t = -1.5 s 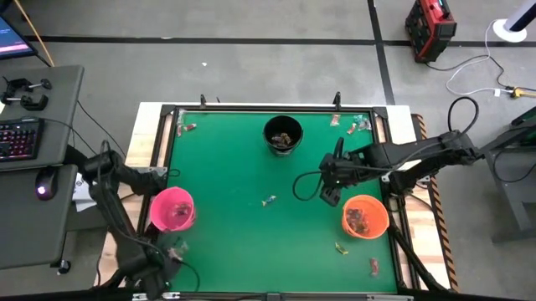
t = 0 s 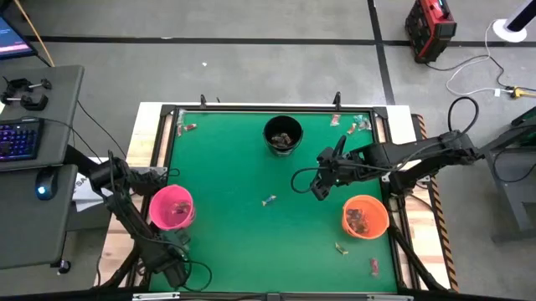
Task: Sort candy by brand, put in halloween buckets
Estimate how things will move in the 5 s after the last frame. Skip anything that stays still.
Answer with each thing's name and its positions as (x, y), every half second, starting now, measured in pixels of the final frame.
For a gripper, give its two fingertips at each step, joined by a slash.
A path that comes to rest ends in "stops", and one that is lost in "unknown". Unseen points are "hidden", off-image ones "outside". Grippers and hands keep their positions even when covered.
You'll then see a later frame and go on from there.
robot's left gripper: (159, 250)/(159, 250) (184, 263)/(184, 263) (183, 252)/(183, 252) (158, 258)/(158, 258) (158, 253)/(158, 253) (187, 256)/(187, 256) (189, 264)/(188, 265) (185, 249)/(176, 259) (189, 246)/(179, 256) (188, 252)/(187, 252) (225, 208)/(225, 208)
robot's right gripper: (311, 184)/(322, 174) (314, 192)/(323, 180) (315, 195)/(323, 181) (314, 192)/(322, 179) stops

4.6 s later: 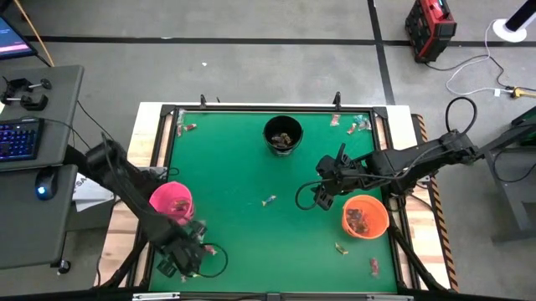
robot's left gripper: (189, 254)/(189, 254) (235, 192)/(235, 192) (269, 170)/(269, 170) (278, 156)/(278, 156) (283, 126)/(283, 126) (293, 131)/(293, 131) (286, 128)/(289, 132) (281, 83)/(285, 89) (245, 72)/(251, 79) (236, 75)/(242, 84) (232, 74)/(238, 83)
robot's right gripper: (312, 189)/(320, 176) (311, 189)/(319, 175) (316, 184)/(324, 169) (313, 162)/(324, 150) (314, 141)/(328, 136) (316, 132)/(330, 131) (317, 129)/(332, 127) (331, 110)/(344, 110) (329, 115)/(342, 117) (325, 117)/(339, 117) (336, 126)/(337, 126)

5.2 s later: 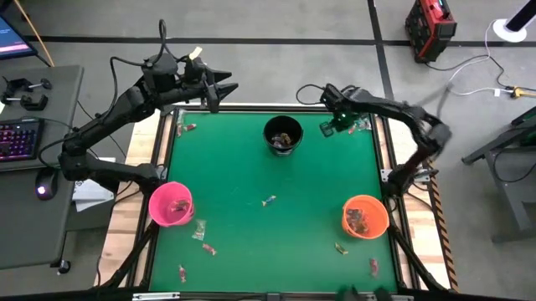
robot's right gripper: (339, 128)/(339, 128) (371, 193)/(372, 193) (371, 224)/(372, 223) (366, 229)/(373, 224) (343, 226)/(350, 221) (343, 251)/(348, 240) (343, 262)/(345, 250) (341, 251)/(338, 239) (342, 259)/(338, 248) (341, 261)/(338, 249) (336, 253)/(336, 253)

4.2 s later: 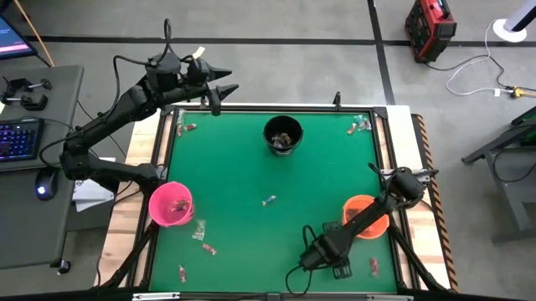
red wrapped candy: (190, 127) (190, 127) (190, 127) (190, 127) (190, 127) (190, 127) (190, 127) (190, 127) (190, 127) (193, 124) (209, 121)
robot's left gripper: (232, 73)/(238, 85) (232, 73)/(238, 85) (231, 72)/(237, 84) (233, 75)/(238, 87) (237, 100)/(239, 110) (237, 98)/(243, 108) (233, 91)/(240, 100) (191, 117)/(201, 122) (188, 121)/(196, 128) (191, 127)/(194, 130) (211, 111)/(211, 111)
robot's right gripper: (343, 259)/(340, 247) (341, 260)/(340, 253) (323, 243)/(323, 243) (318, 197)/(318, 197) (277, 136)/(277, 136) (281, 119)/(281, 119) (278, 122)/(282, 115) (277, 122)/(283, 113) (276, 122)/(284, 115) (274, 129)/(281, 120) (274, 127)/(281, 119)

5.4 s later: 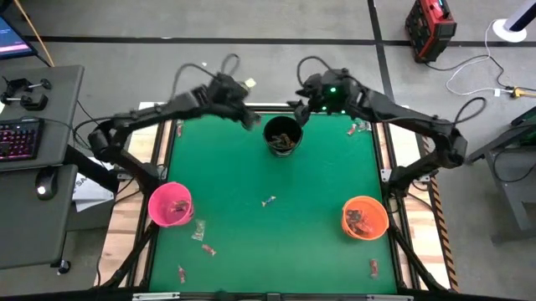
red wrapped candy: (258, 122) (286, 138) stops
red wrapped candy: (352, 129) (352, 129) (352, 129) (352, 129) (352, 129) (352, 129) (351, 132) (344, 133) (342, 134) stops
robot's left gripper: (259, 116)/(259, 116) (286, 132)/(286, 132) (282, 123)/(288, 127) (252, 91)/(260, 97) (234, 98)/(243, 103) (236, 102)/(244, 107) stops
robot's right gripper: (287, 102)/(295, 93) (302, 94)/(312, 87) (339, 97)/(352, 96) (343, 112)/(355, 111) (345, 123)/(356, 127) (348, 128)/(359, 131) (353, 130)/(353, 130) (343, 130)/(343, 130) (345, 126)/(346, 126) (339, 131)/(349, 133) (339, 134)/(341, 134)

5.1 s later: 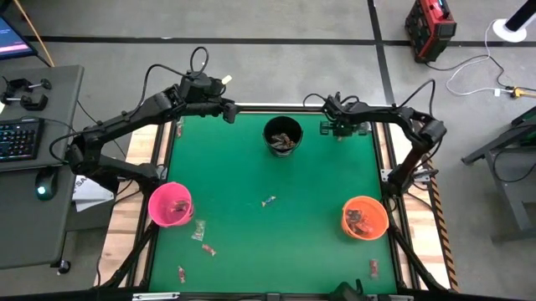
red wrapped candy: (340, 136) hidden (290, 132) (285, 137) stops
green candy in clear packet: hidden (361, 124) hidden hidden (361, 124) (361, 124) (361, 124) hidden (322, 149) (337, 181) (355, 221)
robot's right gripper: (338, 134)/(339, 134) (322, 114)/(322, 114) (283, 128)/(285, 128) (282, 132)/(290, 126) (326, 108)/(339, 105) (352, 115)/(364, 117) (350, 123)/(361, 124) (347, 131)/(347, 131) (323, 151)/(323, 151) (356, 212)/(356, 212) (370, 221)/(371, 221)

